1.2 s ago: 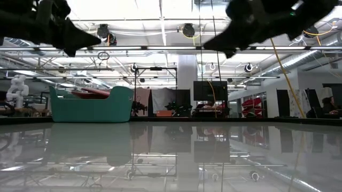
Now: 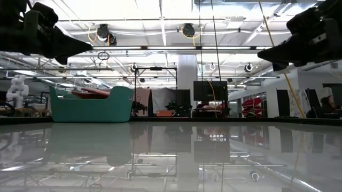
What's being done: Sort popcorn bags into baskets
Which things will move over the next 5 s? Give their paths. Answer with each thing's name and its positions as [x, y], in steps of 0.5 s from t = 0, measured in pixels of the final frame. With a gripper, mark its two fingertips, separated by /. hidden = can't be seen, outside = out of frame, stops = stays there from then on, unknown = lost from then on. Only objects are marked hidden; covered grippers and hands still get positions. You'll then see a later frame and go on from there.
robot's left gripper: [92, 48]/[92, 48] [88, 48]/[88, 48] [86, 47]/[86, 47] [81, 46]/[81, 46] [80, 46]/[80, 45] [85, 49]/[84, 49] [85, 48]/[85, 47] stops
robot's right gripper: [259, 58]/[259, 58] [269, 52]/[269, 52] [275, 43]/[275, 43] [274, 37]/[274, 37] stops

